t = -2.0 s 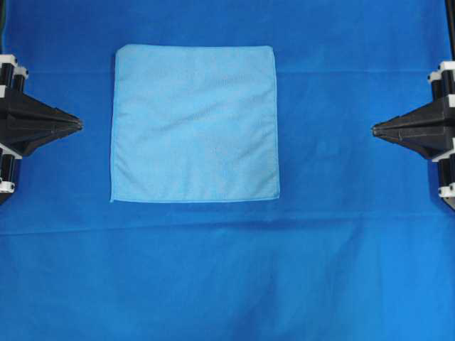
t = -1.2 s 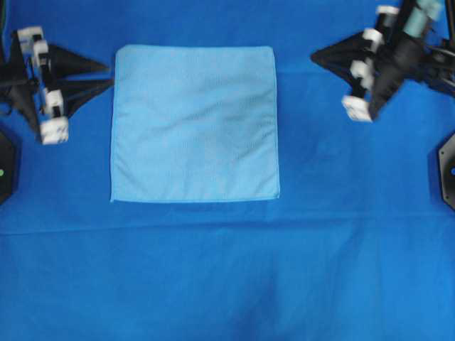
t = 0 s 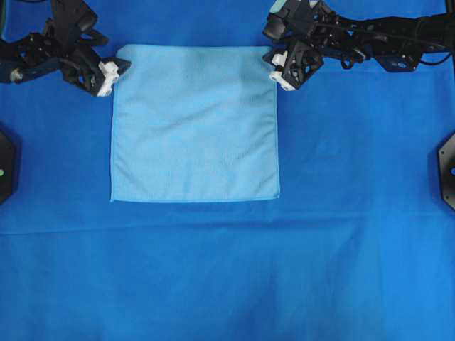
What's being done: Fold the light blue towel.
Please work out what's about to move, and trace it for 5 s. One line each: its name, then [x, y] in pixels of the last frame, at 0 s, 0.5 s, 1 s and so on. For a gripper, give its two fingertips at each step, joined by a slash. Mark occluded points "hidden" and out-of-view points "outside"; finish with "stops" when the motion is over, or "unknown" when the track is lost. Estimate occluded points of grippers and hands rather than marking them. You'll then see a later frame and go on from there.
light blue towel: [195, 124] [195, 122] [195, 117] [197, 124] [198, 144] [197, 156] [196, 156] [196, 157] [198, 158] [198, 156] [200, 151]
robot's left gripper: [107, 36]/[133, 64] [123, 52]/[126, 55] [124, 44]/[126, 47] [123, 61]/[125, 64] [125, 123]/[126, 126] [121, 169]/[121, 172] [120, 171]/[120, 175] [121, 154]/[123, 190] [113, 122]/[121, 154] [119, 106]/[128, 136] [120, 110]/[126, 125]
robot's right gripper: [259, 61]/[275, 31] [263, 52]/[269, 41] [263, 42]/[269, 31] [268, 46]/[274, 34] [274, 106]/[277, 93] [274, 153]/[276, 139] [273, 157]/[276, 144] [271, 180]/[277, 143] [273, 144]/[283, 107] [265, 128]/[277, 94] [264, 131]/[272, 105]

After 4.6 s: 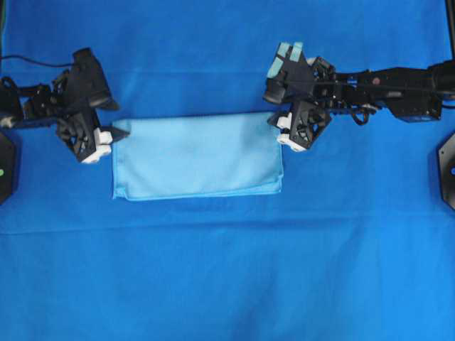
light blue towel: [198, 156] [201, 150] [204, 145] [207, 140] [219, 122] [237, 117] [254, 110] [252, 116] [265, 120] [285, 124] [296, 127]
robot's left gripper: [119, 106]/[128, 134] [121, 115]/[125, 124] [123, 123]/[124, 126] [127, 115]/[128, 119] [129, 112]/[129, 117] [151, 129]/[151, 133] [232, 166]/[231, 170] [262, 184]/[261, 188] [304, 188]/[303, 193] [344, 194]/[344, 198] [286, 197]/[286, 201]
robot's right gripper: [264, 127]/[276, 93] [264, 131]/[268, 115] [265, 132]/[269, 119] [283, 112]/[287, 98] [308, 107]/[312, 92] [313, 77]/[319, 63] [280, 28]/[287, 15] [250, 13]/outside [285, 19]/[293, 5] [324, 27]/[331, 14] [270, 39]/[276, 26]

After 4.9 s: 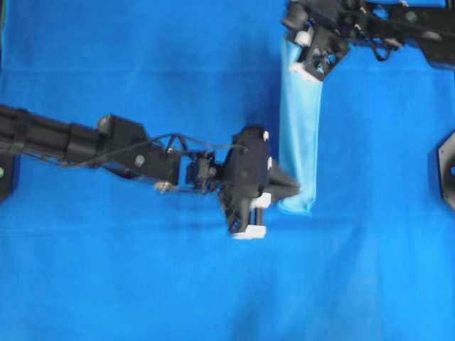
light blue towel: [299, 127] [286, 128] [272, 128] [262, 130] [260, 130] [260, 130] [260, 130] [260, 130] [260, 130] [260, 126] [260, 120]
robot's left gripper: [301, 194]/[301, 199] [256, 200]/[256, 204] [252, 199]/[251, 226] [226, 182]/[223, 227] [198, 115]/[200, 161] [164, 85]/[171, 130] [178, 78]/[185, 123] [217, 37]/[232, 75] [223, 35]/[238, 67] [231, 52]/[232, 55] [234, 43]/[235, 46]
robot's right gripper: [283, 37]/[289, 24] [253, 42]/[258, 29] [245, 53]/[258, 19] [254, 48]/[269, 10] [304, 64]/[320, 23] [329, 98]/[342, 57] [319, 90]/[333, 50] [294, 55]/[312, 22] [290, 63]/[307, 34] [292, 58]/[299, 47] [292, 50]/[299, 39]

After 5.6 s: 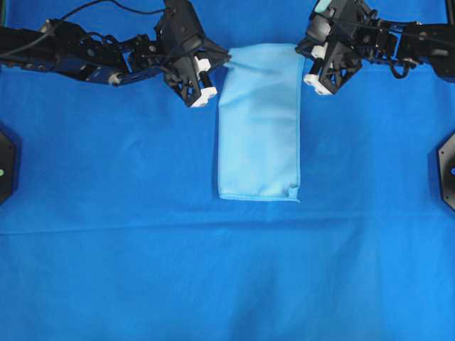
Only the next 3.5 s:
light blue towel: [259, 123] [258, 150] [258, 161] stops
robot's left gripper: [231, 55]/[232, 58] [222, 124]/[223, 127] [220, 176]/[220, 179] [222, 173]/[221, 191] [216, 172]/[212, 199] [160, 152]/[155, 184] [88, 137]/[83, 170] [74, 137]/[70, 169]
robot's right gripper: [294, 53]/[300, 40] [298, 116]/[301, 102] [298, 165]/[301, 151] [293, 181]/[297, 158] [296, 195]/[301, 155] [339, 158]/[344, 112] [386, 137]/[394, 91] [386, 137]/[393, 92]

